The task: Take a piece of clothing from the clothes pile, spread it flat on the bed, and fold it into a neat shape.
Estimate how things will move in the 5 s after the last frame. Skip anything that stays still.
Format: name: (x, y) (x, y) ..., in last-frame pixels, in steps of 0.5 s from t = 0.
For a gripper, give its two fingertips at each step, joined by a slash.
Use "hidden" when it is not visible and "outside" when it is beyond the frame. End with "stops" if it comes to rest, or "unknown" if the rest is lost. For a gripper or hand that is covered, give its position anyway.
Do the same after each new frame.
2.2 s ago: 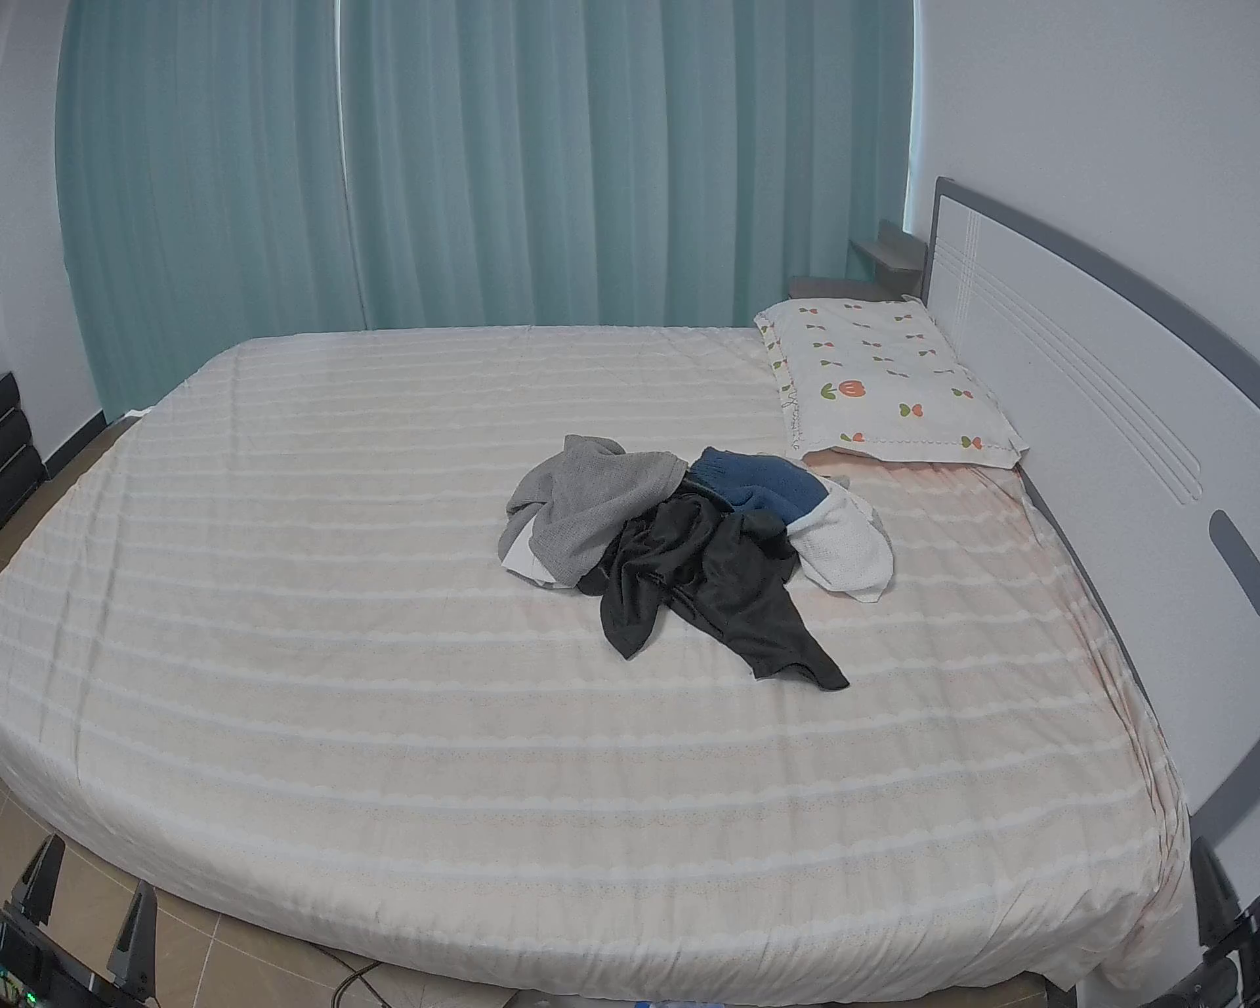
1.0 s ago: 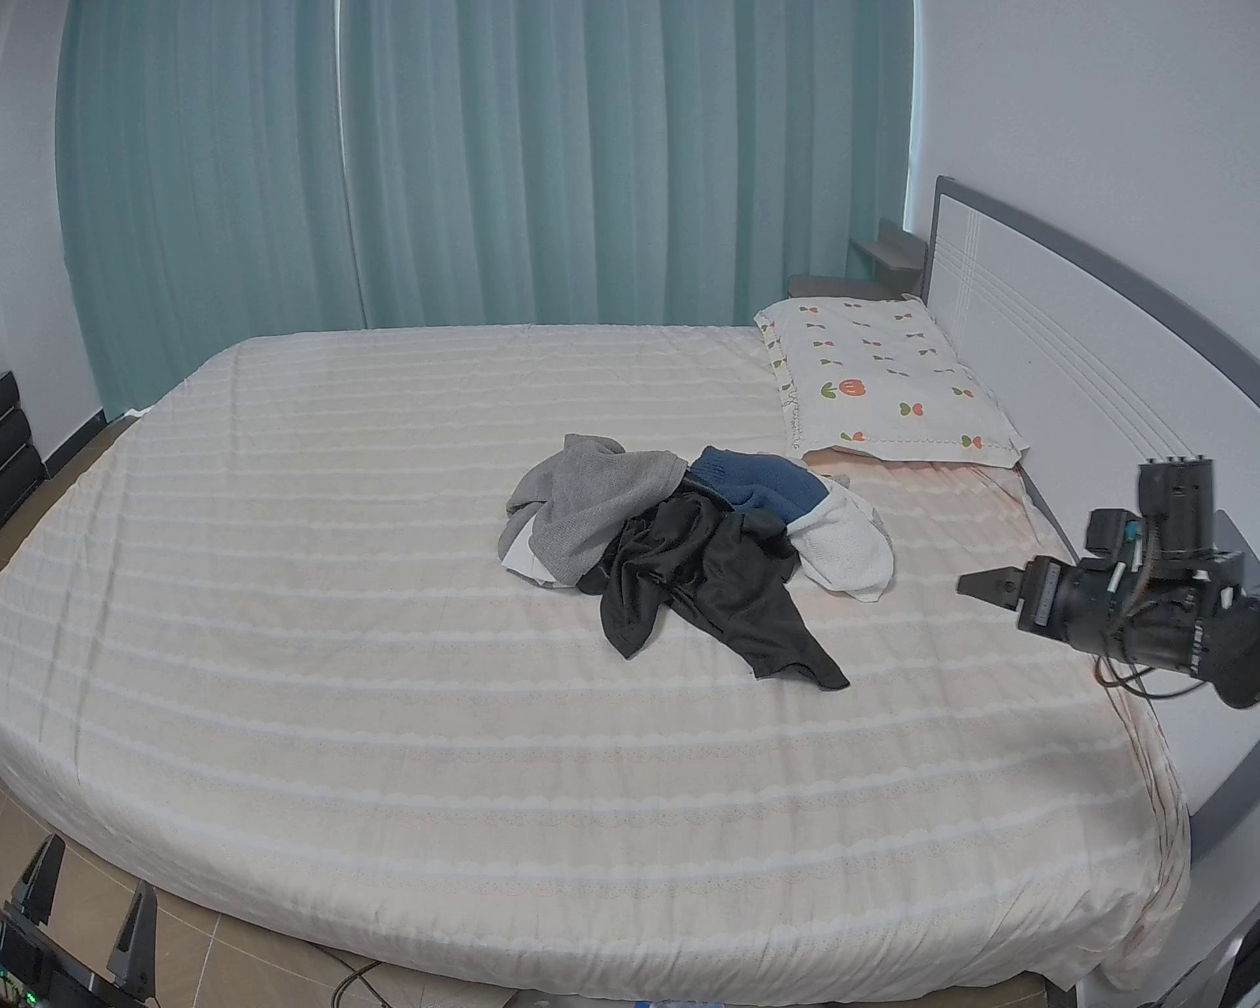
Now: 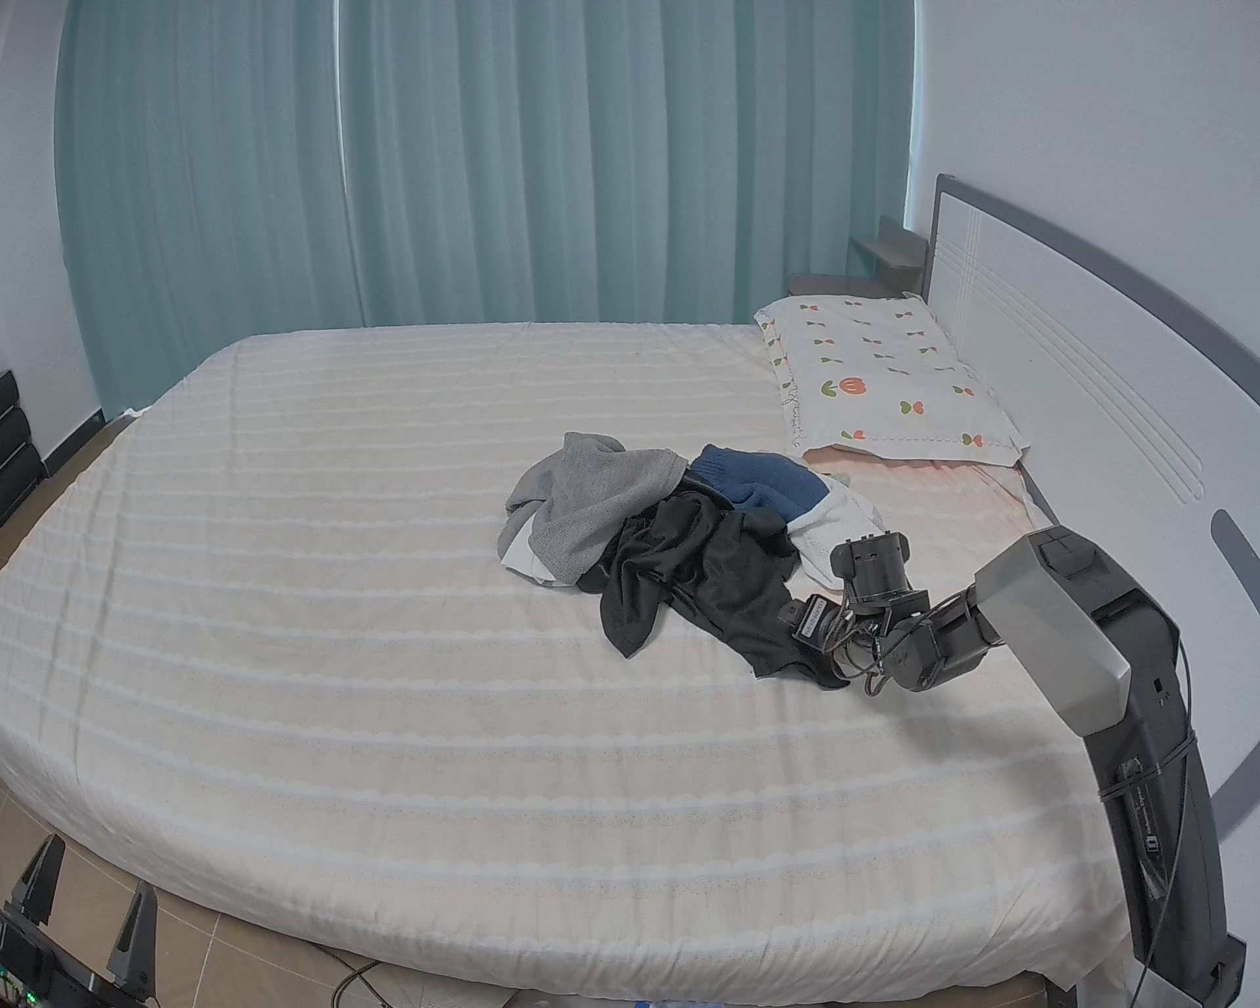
black T-shirt: (711, 583) (711, 583) (719, 590) (730, 600) (760, 624) (806, 611) (809, 606) (809, 607) (810, 606) (810, 599) (801, 614)
robot's left gripper: (62, 839)/(147, 885) (62, 839)/(147, 885) (62, 839)/(147, 885) (62, 839)/(148, 886) (61, 836)/(152, 889) (33, 751)/(115, 805) (179, 666)/(274, 706) (406, 697)/(507, 725) (554, 717)/(642, 732) (589, 691)/(672, 701) (617, 655)/(622, 654)
robot's right gripper: (788, 605)/(851, 639) (793, 625)/(818, 637) (800, 643)/(803, 645) (816, 646)/(819, 649) (866, 516)/(868, 520) (927, 404)/(927, 409) (929, 396)/(930, 402) (929, 396)/(929, 401) (925, 400)/(926, 406) (920, 370)/(921, 376) (914, 401)/(915, 406)

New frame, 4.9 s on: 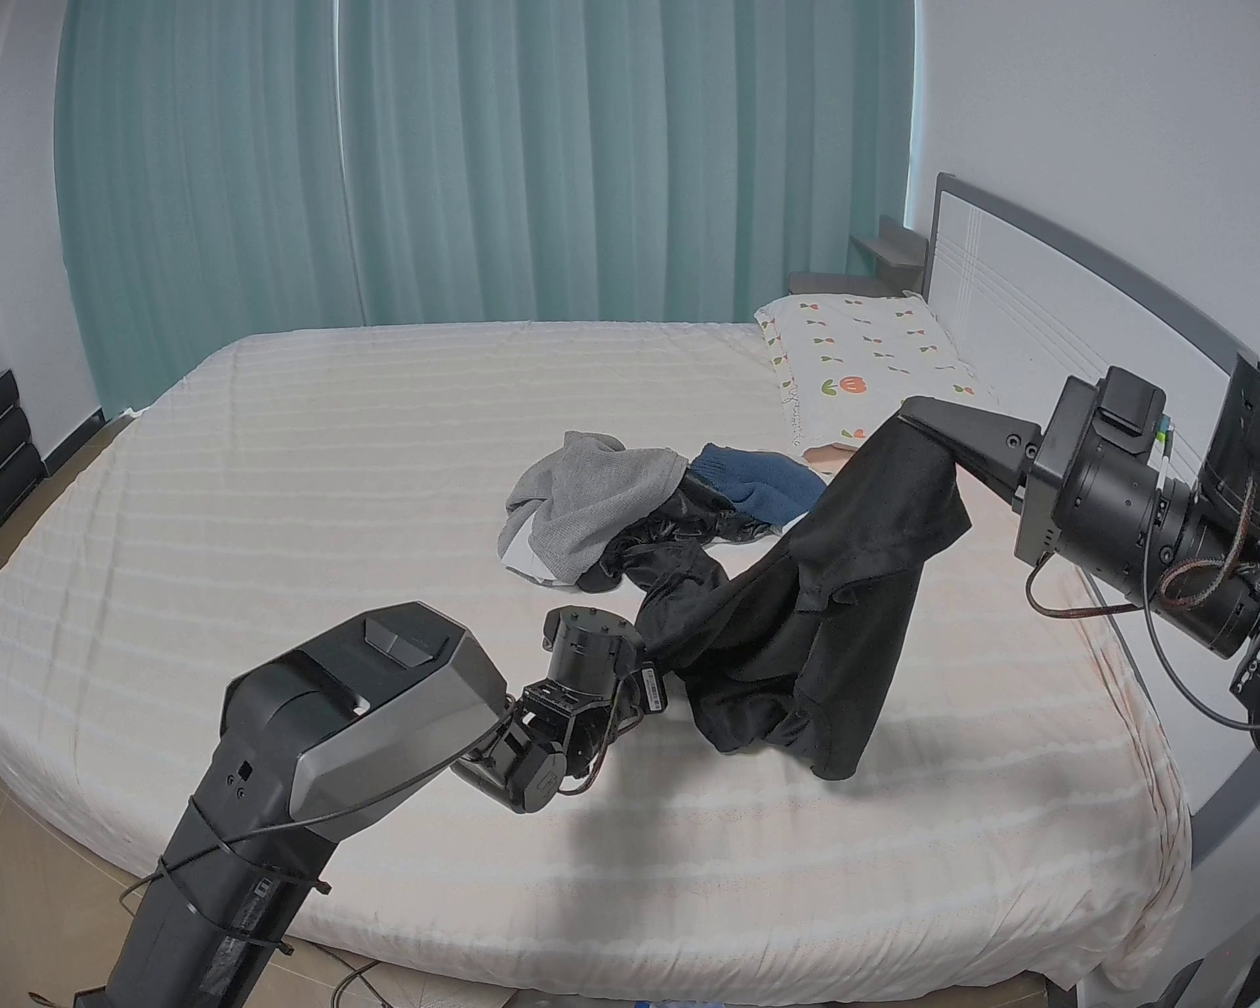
black T-shirt: (807, 608) (776, 635) (744, 662) (713, 689) (703, 686) (693, 683) (689, 679) (691, 675) (722, 667) (753, 671) (779, 673)
robot's left gripper: (622, 666)/(631, 664) (576, 542)/(581, 540) (505, 501)/(511, 496) (507, 641)/(511, 636) (500, 699)/(504, 694) (498, 696)/(502, 691) (507, 701)/(511, 696) (503, 692)/(507, 687) (496, 679)/(500, 674) stops
robot's right gripper: (916, 391)/(917, 397) (900, 376)/(902, 381) (916, 369)/(918, 374) (871, 555)/(872, 559) (875, 586)/(877, 590) (876, 585)/(878, 589) (872, 581)/(874, 586) (870, 585)/(872, 589) (882, 538)/(884, 542) (881, 548)/(883, 551) (890, 532)/(892, 536)

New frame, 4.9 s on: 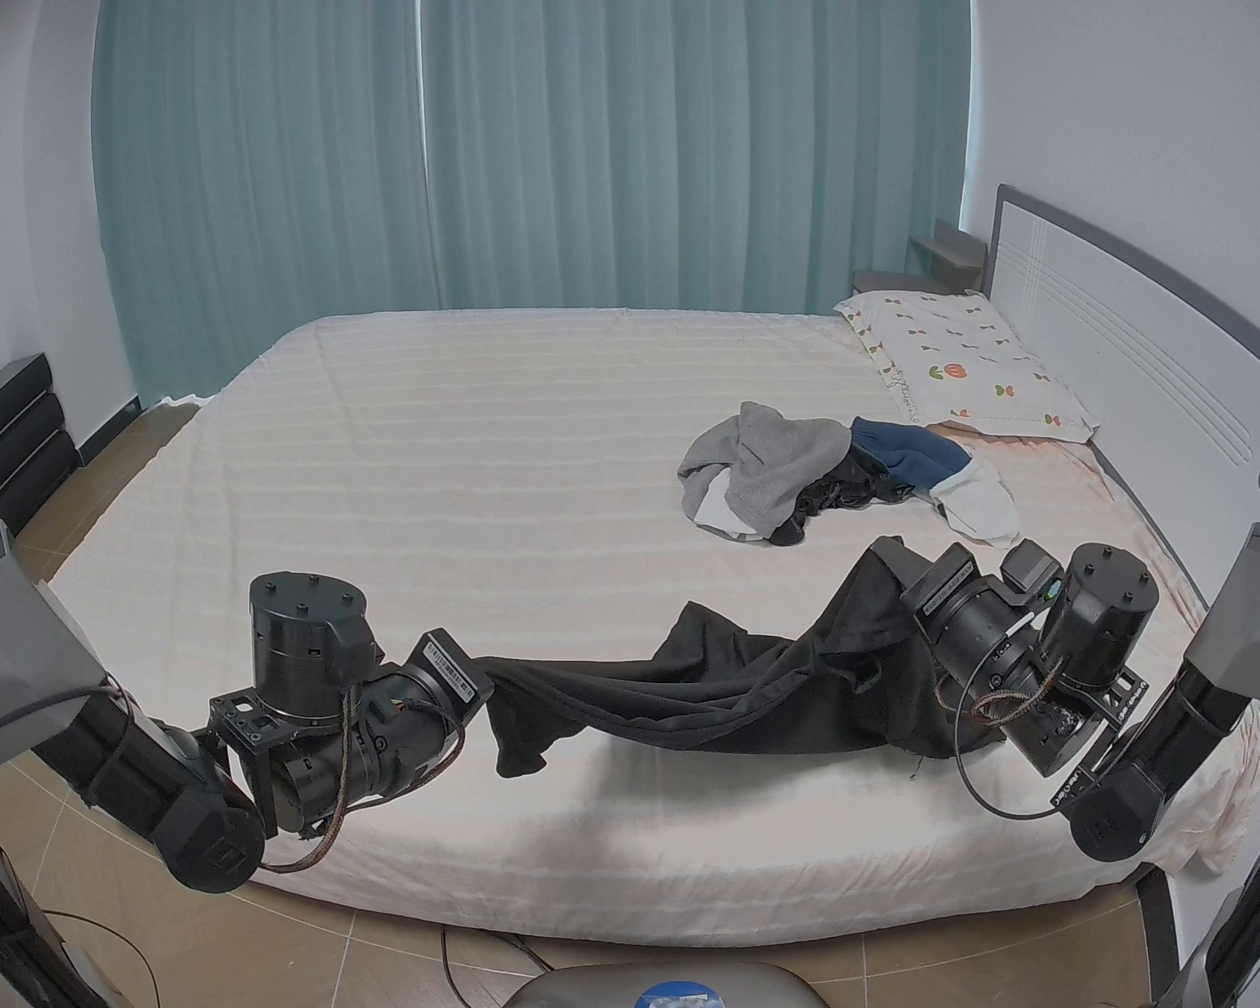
black T-shirt: (778, 673) (786, 670) (794, 666) (798, 655) (802, 643) (784, 600) (751, 538) (736, 584) (734, 651) (730, 715) (724, 744)
robot's left gripper: (496, 677)/(500, 672) (495, 674)/(499, 669) (494, 665)/(497, 660) (491, 660)/(495, 655) (499, 669)/(503, 664) (472, 605)/(477, 600) (424, 398)/(428, 391) (483, 427)/(487, 421) (527, 490)/(530, 485) (537, 558)/(541, 553) (499, 650)/(553, 590)
robot's right gripper: (886, 535)/(888, 539) (902, 512)/(904, 516) (919, 489)/(921, 494) (919, 489)/(920, 494) (930, 487)/(931, 491) (1019, 365)/(1019, 371) (1080, 134)/(1081, 140) (991, 248)/(993, 252) (934, 357)/(936, 361) (900, 454)/(902, 457) (867, 526)/(917, 567)

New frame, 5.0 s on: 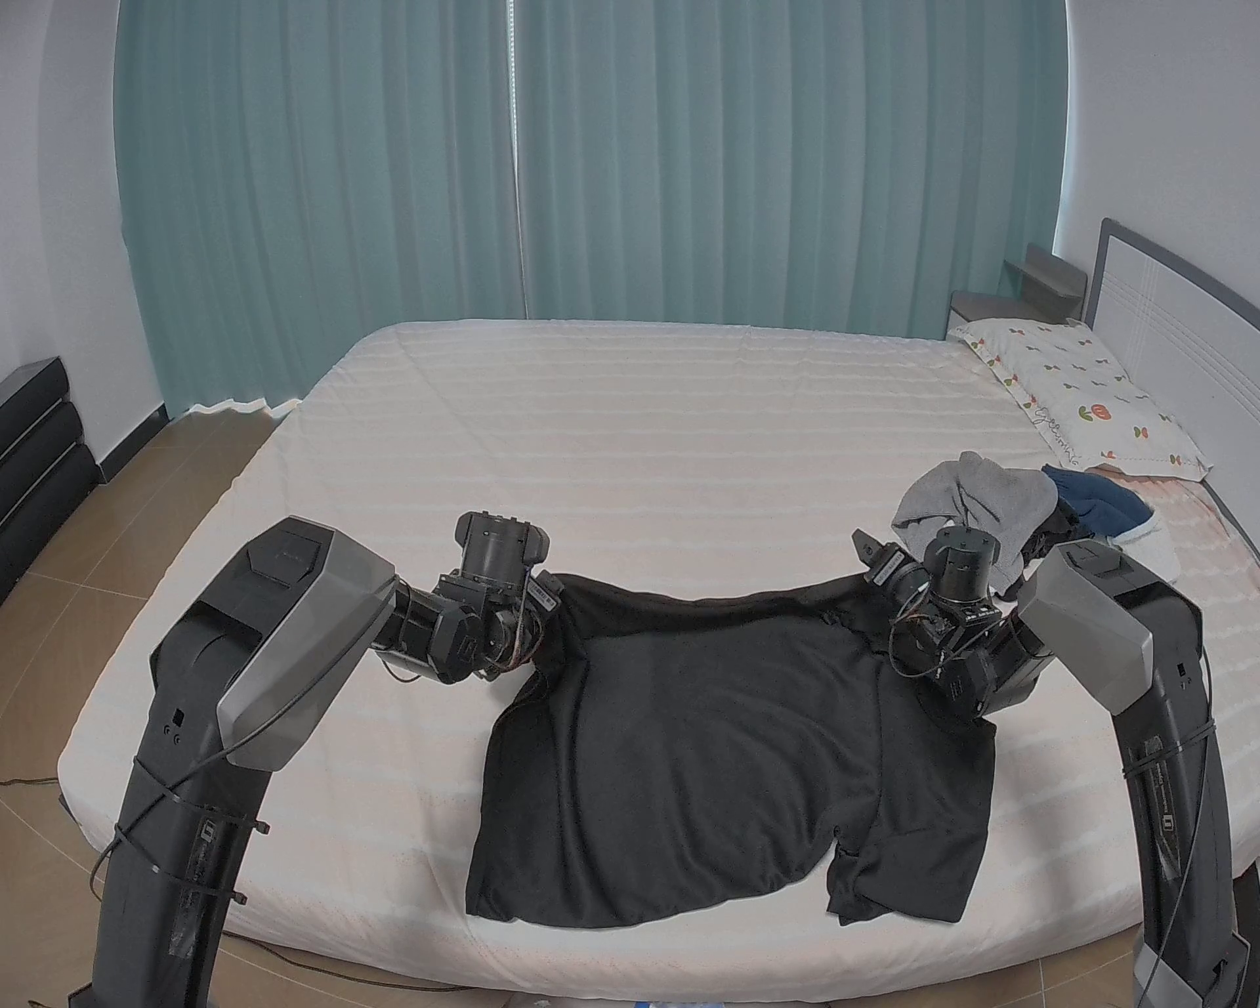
robot's left gripper: (499, 650)/(553, 590) (447, 633)/(497, 572) (437, 669)/(491, 610) (436, 696)/(485, 628) (438, 696)/(476, 621) stops
robot's right gripper: (867, 526)/(917, 567) (915, 526)/(960, 569) (902, 545)/(949, 587) (882, 564)/(932, 600) (875, 571)/(903, 585) (903, 505)/(906, 507) (872, 543)/(915, 571) (867, 560)/(915, 592) (893, 568)/(896, 570) (912, 490)/(915, 493) (884, 524)/(926, 550)

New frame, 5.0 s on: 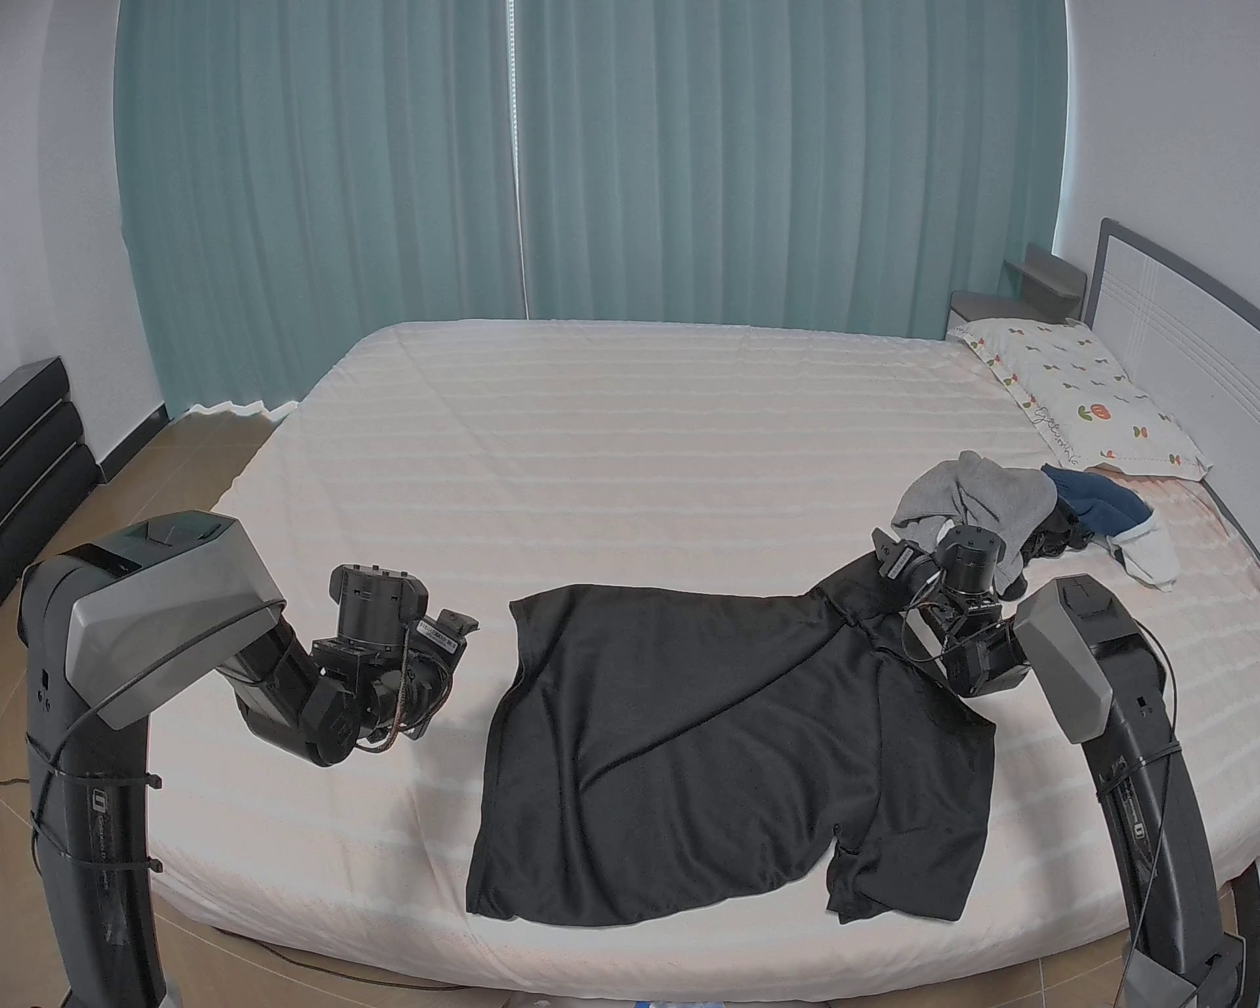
black T-shirt: (730, 738) (730, 738) (727, 719) (719, 713) (695, 713) (678, 697) (684, 667) (683, 658) stops
robot's left gripper: (435, 703)/(473, 628) (440, 703)/(482, 628) (466, 771)/(514, 695) (466, 801)/(517, 727) (466, 801)/(516, 726) (466, 800)/(516, 726) (462, 796)/(514, 724) (427, 787)/(486, 726) (418, 785)/(486, 739) (423, 782)/(480, 751) (418, 758)/(422, 755)
robot's right gripper: (884, 524)/(926, 550) (918, 547)/(963, 589) (940, 649)/(970, 712) (938, 691)/(965, 753) (934, 702)/(962, 763) (927, 712)/(957, 772) (927, 713)/(957, 773) (927, 714)/(957, 773) (923, 718)/(955, 775) (922, 720)/(954, 777) (916, 711)/(951, 767)

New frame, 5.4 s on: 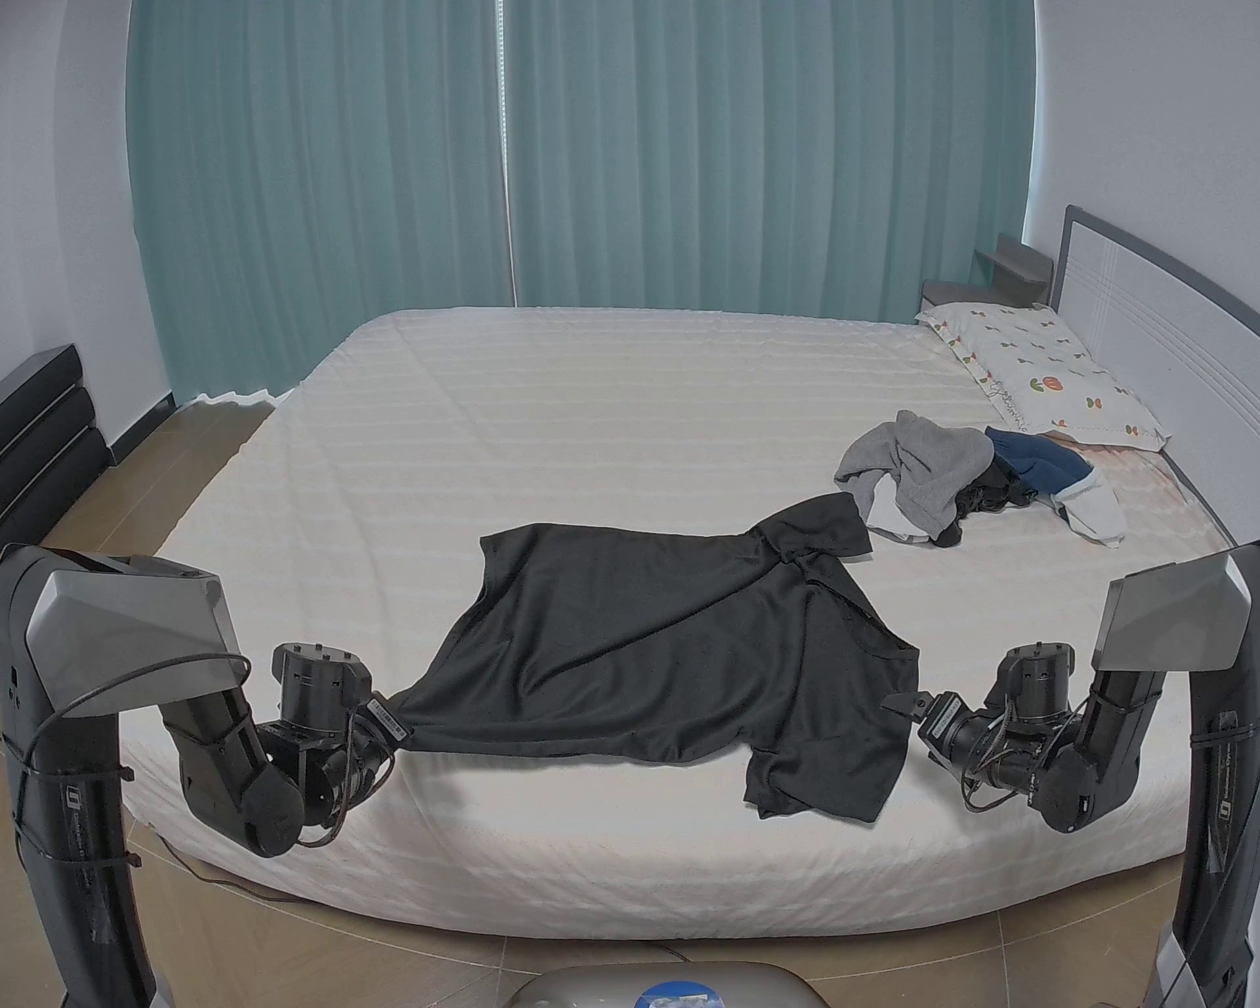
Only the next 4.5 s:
robot's right gripper: (889, 694)/(933, 744) (883, 682)/(903, 702) (895, 653)/(898, 656) (882, 676)/(931, 715) (889, 662)/(891, 664) (895, 627)/(898, 630) (890, 632)/(930, 673) (852, 703)/(899, 734) (834, 721)/(883, 749) (870, 755)/(872, 757)

